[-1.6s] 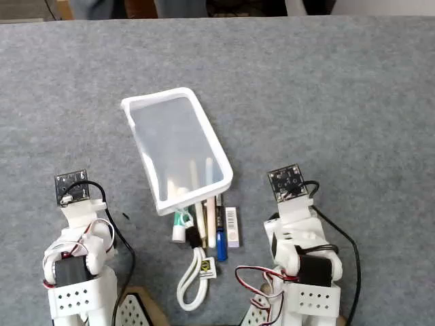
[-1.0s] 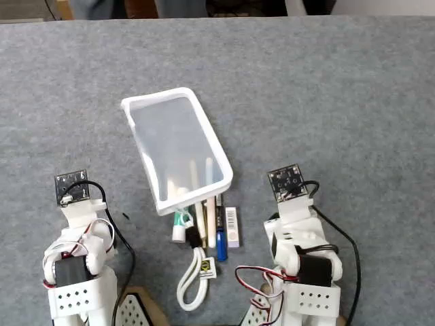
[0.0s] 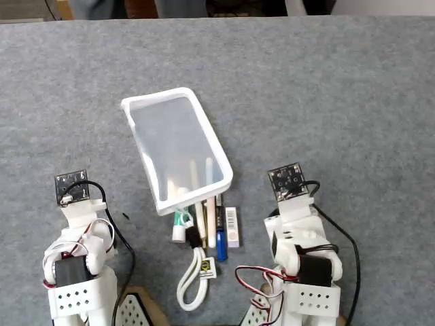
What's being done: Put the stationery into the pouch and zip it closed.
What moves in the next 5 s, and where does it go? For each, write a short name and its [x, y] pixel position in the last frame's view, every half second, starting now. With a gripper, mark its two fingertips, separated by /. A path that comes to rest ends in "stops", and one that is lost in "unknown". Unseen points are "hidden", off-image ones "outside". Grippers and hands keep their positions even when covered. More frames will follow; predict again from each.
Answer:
coiled white cable: [194, 270] [194, 270] [194, 270] [194, 270] [194, 270] [194, 270] [195, 270] [196, 271] [197, 271] [200, 274] [201, 251]
left gripper: [90, 230]/[98, 228] [85, 219]/[94, 218] [81, 209]/[89, 207] [76, 198]/[85, 196] [49, 207]/[57, 204] [33, 216]/[41, 211] [29, 219]/[37, 214] [28, 220]/[36, 215] [27, 221]/[35, 216] [26, 221]/[35, 216] [31, 223]/[39, 219]
right gripper: [284, 221]/[292, 219] [276, 212]/[284, 209] [267, 204]/[276, 200] [259, 195]/[268, 191] [200, 199]/[209, 190] [182, 216]/[193, 204] [181, 225]/[193, 212] [182, 225]/[192, 214] [182, 225]/[191, 215] [184, 223]/[190, 217] [186, 205]/[191, 200]

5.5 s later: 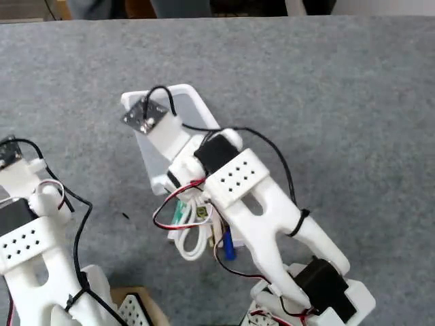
translucent zip pouch: [177, 138] [176, 129] [174, 128] stops
coiled white cable: [194, 221] [185, 202] [180, 192] [176, 188] [175, 187] [175, 189] [177, 192] [182, 195] [186, 199] [207, 185] [221, 175]
left gripper: [42, 202]/[51, 198] [42, 186]/[55, 181] [58, 180]/[88, 171] [66, 179]/[119, 162] [68, 177]/[133, 156] [88, 168]/[140, 151] [98, 165]/[141, 150] [105, 163]/[138, 150] [111, 160]/[135, 150] [124, 155]/[134, 153] [124, 155]/[134, 153]
right gripper: [184, 175]/[190, 170] [176, 157]/[182, 151] [169, 149]/[174, 144] [164, 146]/[170, 141] [164, 147]/[170, 141] [165, 146]/[170, 141] [166, 146]/[171, 140] [167, 145]/[173, 140] [168, 145]/[174, 139] [192, 130]/[198, 124] [211, 123]/[217, 118]

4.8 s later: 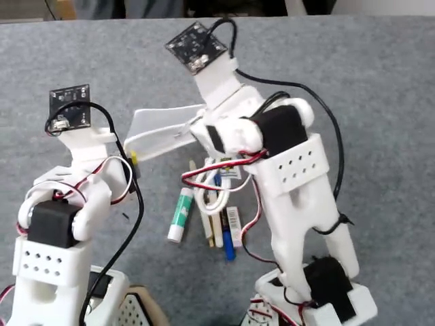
translucent zip pouch: [173, 130] [172, 130] [170, 133] [160, 148] [161, 192] [166, 232] [167, 239] [167, 239] [167, 239] [165, 239] [158, 241]
coiled white cable: [216, 178] [228, 170] [231, 170] hidden hidden [250, 244] stops
left gripper: [124, 155]/[134, 153] [124, 155]/[134, 153] [123, 156]/[133, 154] [117, 159]/[127, 157] [121, 176]/[131, 175] [122, 181]/[133, 180] [117, 184]/[127, 183] [109, 188]/[119, 186] [102, 192]/[112, 189] [102, 192]/[112, 189] [94, 189]/[105, 186]
right gripper: [205, 125]/[211, 120] [220, 120]/[226, 115] [221, 121]/[226, 116] [207, 131]/[212, 125] [206, 179]/[213, 171] [225, 217]/[232, 209] [219, 219]/[228, 210] [205, 213]/[217, 202] [192, 206]/[206, 194] [186, 209]/[203, 195] [178, 210]/[196, 194]

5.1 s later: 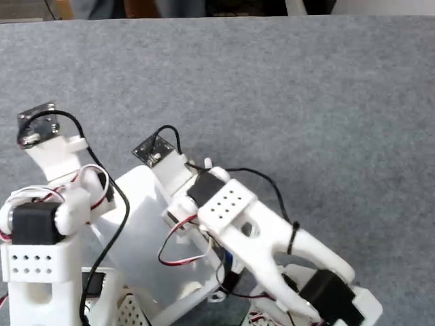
translucent zip pouch: [156, 242] [152, 244] [150, 244] [146, 244] [144, 243] [157, 221] [178, 177] [198, 142] [199, 140] stops
coiled white cable: [250, 244] [250, 244] [250, 244] [250, 244] [250, 244] [261, 241] [271, 236] [278, 233] stops
green and white glue stick: [186, 218] hidden hidden hidden hidden hidden [207, 181] [207, 173] [208, 170] stops
beige pen: [205, 203] [205, 203] [205, 203] [205, 203] [205, 203] [206, 202] [214, 189] [219, 176] stops
pastel blue and pink pen: [213, 202] [213, 202] [213, 202] [213, 202] [213, 202] [214, 201] [222, 191] [227, 183] stops
blue marker pen: [224, 215] [224, 215] [224, 215] [224, 215] [224, 215] [226, 209] [232, 197] [238, 190] stops
left gripper: [92, 189]/[102, 185] [82, 185]/[92, 182] [80, 185]/[90, 181] [80, 184]/[90, 181] [80, 184]/[90, 181] [80, 184]/[90, 181] [80, 184]/[90, 181] [89, 189]/[104, 186] [120, 198]/[158, 203] [141, 202]/[187, 210] [152, 202]/[194, 210]
right gripper: [176, 210]/[194, 194] [170, 223]/[186, 207] [164, 228]/[178, 211] [164, 224]/[173, 213] [164, 214]/[169, 207] [178, 194]/[184, 188] [205, 155]/[212, 151] [226, 125]/[233, 123] [229, 127]/[236, 125] [230, 128]/[238, 126] [230, 127]/[240, 125]

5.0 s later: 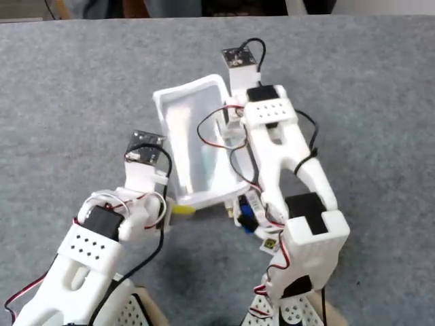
translucent zip pouch: [203, 141] [193, 141] [191, 140] [191, 140] [191, 140] [191, 140] [191, 140] [189, 141] [189, 141] [187, 143] [183, 140]
coiled white cable: [279, 234] [274, 231] [273, 230] [273, 230] [273, 230] [272, 231] [272, 231] [268, 236] [266, 236] [263, 235] [258, 219]
blue marker pen: [238, 190] [238, 190] [238, 190] [238, 190] [238, 190] hidden [238, 190] [237, 194] [236, 197] stops
left gripper: [152, 202]/[194, 210] [141, 204]/[184, 210] [139, 204]/[182, 210] [125, 200]/[168, 202] stops
right gripper: [230, 127]/[240, 125] [234, 120]/[251, 116] [237, 136]/[254, 132] [222, 181]/[239, 175] [222, 206]/[238, 198] [218, 214]/[233, 204] [219, 215]/[234, 205] [224, 214]/[233, 207] [225, 213]/[231, 209] [223, 211]/[229, 206] [219, 195]/[225, 190]

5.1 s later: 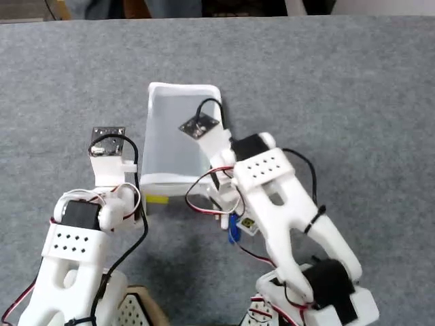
translucent zip pouch: [182, 139] [180, 136] [182, 139] [181, 139] [172, 142] [169, 148] [163, 165] [163, 175] [169, 186] [161, 184] [158, 180]
coiled white cable: [257, 215] [254, 198] [256, 194] [256, 194] [256, 194] hidden hidden hidden [213, 228] [218, 213] [210, 206]
left gripper: [124, 198]/[168, 200] [103, 179]/[157, 170] [90, 166]/[144, 156] [92, 163]/[145, 153] [108, 161]/[133, 159] [117, 160]/[127, 162] [110, 173]/[120, 173] [108, 182]/[118, 182] [109, 189]/[119, 189] [102, 189]/[112, 188] [101, 187]/[112, 185]
right gripper: [217, 191]/[224, 186] [221, 176]/[227, 171] [225, 169]/[230, 164] [224, 169]/[230, 164] [223, 169]/[229, 164] [222, 160]/[227, 154] [217, 190]/[223, 183] [228, 186]/[236, 179] [250, 170]/[259, 165] [251, 178]/[265, 173] [247, 169]/[261, 165]

